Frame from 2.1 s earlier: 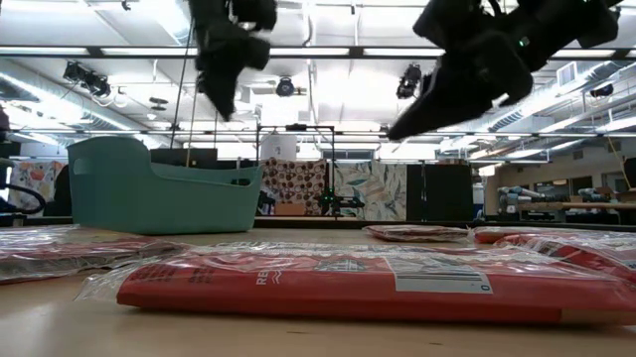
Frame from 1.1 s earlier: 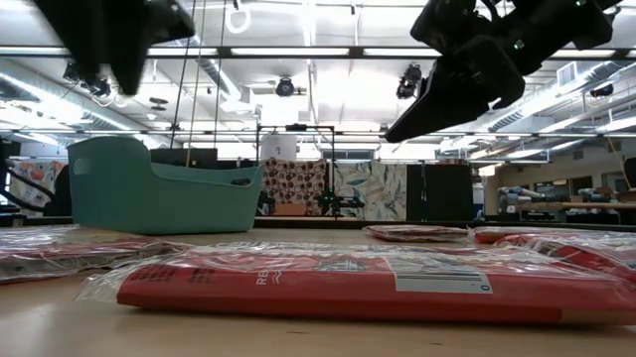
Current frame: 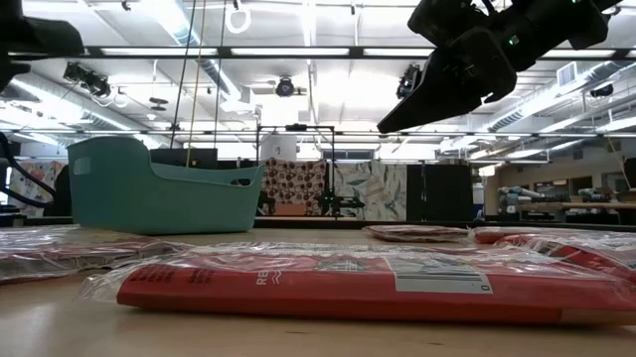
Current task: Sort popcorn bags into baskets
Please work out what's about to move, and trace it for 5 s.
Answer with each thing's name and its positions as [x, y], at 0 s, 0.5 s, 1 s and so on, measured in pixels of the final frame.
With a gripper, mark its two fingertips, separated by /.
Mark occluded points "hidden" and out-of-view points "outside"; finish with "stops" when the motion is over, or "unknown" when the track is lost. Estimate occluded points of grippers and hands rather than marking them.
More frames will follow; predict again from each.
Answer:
red popcorn bag: [45, 253] [45, 253] [51, 252] [73, 219] [111, 155] [207, 116] [192, 131] [185, 150] [178, 162] [189, 166] hidden
robot's left gripper: outside outside outside outside [84, 133]/[84, 133] [202, 94]/[202, 94] [193, 109]/[193, 109] [177, 135]/[177, 135] [176, 148]/[176, 148] [190, 154]/[192, 154] [198, 150]/[210, 149]

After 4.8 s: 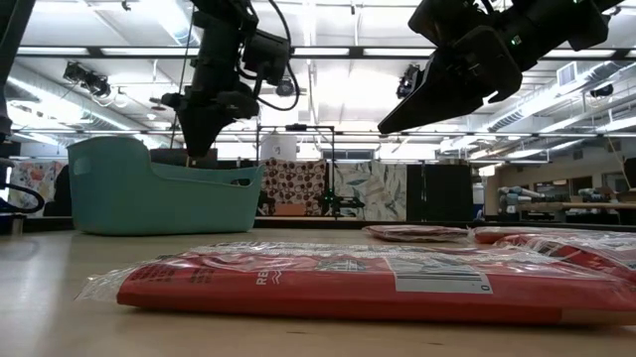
red popcorn bag: [374, 284] [374, 284] [374, 284] [374, 284] [376, 283] [377, 283] [343, 267] [299, 248] [272, 236] stops
robot's left gripper: [192, 159]/[200, 160] [249, 137]/[254, 128] [307, 123]/[304, 119] [343, 149]/[340, 156] [287, 131]/[254, 109] [262, 233]/[213, 226] [239, 262]/[215, 273] [259, 189]/[251, 191] [272, 211]/[279, 217] [298, 208]/[310, 221] [280, 232]/[288, 250]
robot's right gripper: [383, 130]/[380, 131] [399, 152]/[396, 151] [433, 187]/[430, 183] [471, 211]/[469, 206] [446, 202]/[443, 196] [416, 185]/[418, 180] [414, 179]/[416, 175] [418, 181]/[420, 177] [413, 177]/[415, 173] [438, 184]/[438, 179] [439, 174]/[438, 170]

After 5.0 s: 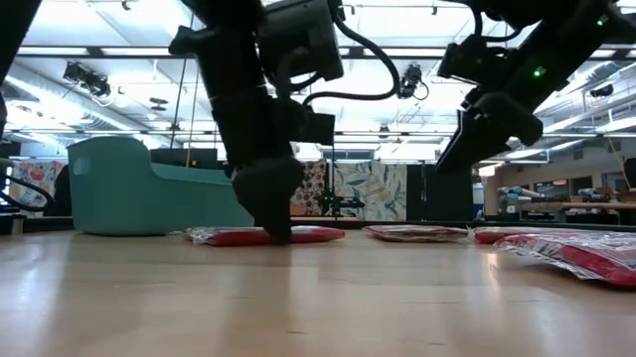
red popcorn bag: [268, 235] [262, 233] [275, 193] [293, 143] [303, 101] [255, 71] [220, 95] [204, 120] [202, 142] [200, 158] [193, 175]
robot's left gripper: [280, 232]/[288, 250] [269, 239]/[270, 247] [278, 206]/[278, 206] [313, 123]/[313, 123] [320, 70]/[320, 69] [269, 45]/[269, 44] [231, 69]/[231, 68] [217, 101]/[217, 100] [216, 115]/[216, 115] [213, 144]/[213, 144] [203, 159]/[204, 158]
robot's right gripper: [439, 174]/[438, 170] [437, 173]/[436, 169] [436, 172]/[435, 168] [412, 114]/[405, 108] [418, 99]/[419, 90] [424, 89]/[425, 81] [420, 88]/[421, 81] stops

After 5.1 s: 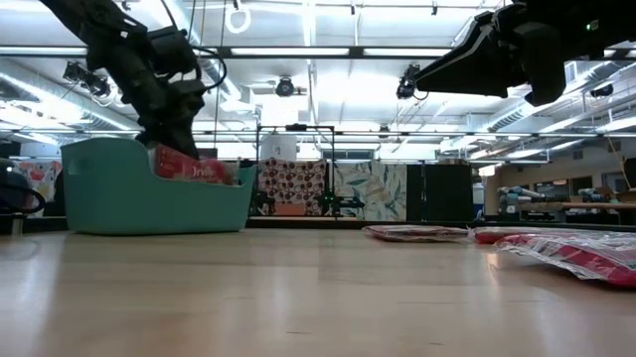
red popcorn bag: [191, 178] [187, 189] stops
red popcorn bag: [416, 233] [416, 233] [416, 233] [416, 233] [414, 233] [395, 235] [364, 243] stops
robot's left gripper: [198, 163]/[199, 162] [184, 169]/[189, 167] [224, 124]/[226, 118] [238, 141]/[240, 137] [233, 154]/[234, 151] [248, 147]/[249, 145] [254, 158]/[252, 156] [263, 191]/[254, 194] [312, 213]/[290, 234] [330, 221]/[302, 248] [334, 229]/[306, 254]
robot's right gripper: [417, 86]/[416, 80] [417, 86]/[416, 80] [413, 99]/[413, 94] [412, 169]/[415, 167] [425, 217]/[428, 213] [388, 247]/[386, 242] [384, 184]/[373, 183] [416, 211]/[409, 207] [406, 218]/[401, 216] [401, 217]/[395, 217] [401, 216]/[395, 218]

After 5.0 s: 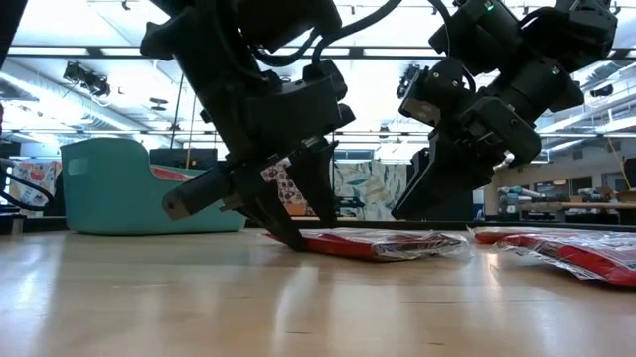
red popcorn bag: [367, 243] [366, 242] [333, 211] [267, 155] [200, 131] [171, 162] [171, 180] [171, 186] stops
red popcorn bag: [527, 236] [527, 236] [527, 236] [527, 236] [527, 236] [527, 236] [527, 236] [527, 236] [527, 236] [522, 236] [448, 239]
robot's left gripper: [334, 230]/[306, 255] [328, 239]/[312, 252] [296, 230]/[294, 231] [259, 122]/[258, 122] [189, 111]/[189, 111] [170, 155]/[171, 155] [181, 161]/[185, 165] [242, 147]/[248, 146] [297, 124]/[302, 118] [290, 142]/[295, 136] [292, 185]/[292, 184]
robot's right gripper: [401, 216]/[395, 218] [401, 216]/[395, 218] [398, 202]/[394, 201] [406, 186]/[403, 183] [392, 175]/[390, 172] [390, 172]/[387, 170] [389, 170]/[386, 168] [391, 172]/[388, 171] [437, 201]/[436, 196] [508, 207]/[512, 201] [415, 227]/[414, 228]

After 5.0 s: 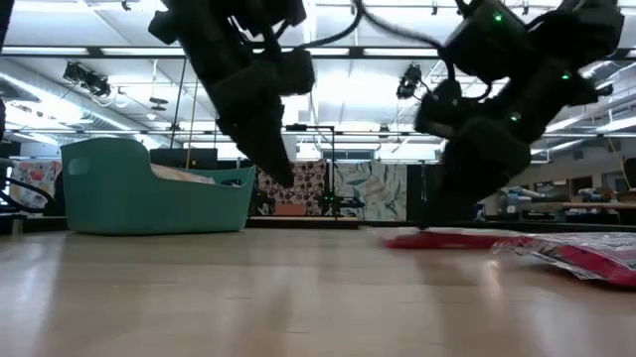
red popcorn bag: [452, 239] [391, 241] [391, 241] [388, 241] [383, 240] [361, 210] [273, 171] [228, 123] [207, 126] [204, 142] [168, 155]
robot's left gripper: [293, 184]/[294, 182] [320, 193]/[314, 199] [337, 217]/[319, 239] [340, 227]/[322, 250] [338, 230]/[327, 244] [313, 194]/[312, 194] [247, 110]/[247, 110] [219, 68]/[219, 68] [211, 79]/[211, 79] [191, 100]/[191, 100] [142, 120]/[140, 120]
robot's right gripper: [422, 229]/[422, 230] [427, 193]/[423, 196] [449, 220]/[447, 220] [425, 238]/[424, 239] [417, 235]/[416, 237] [431, 220]/[430, 221] [437, 184]/[439, 183] stops

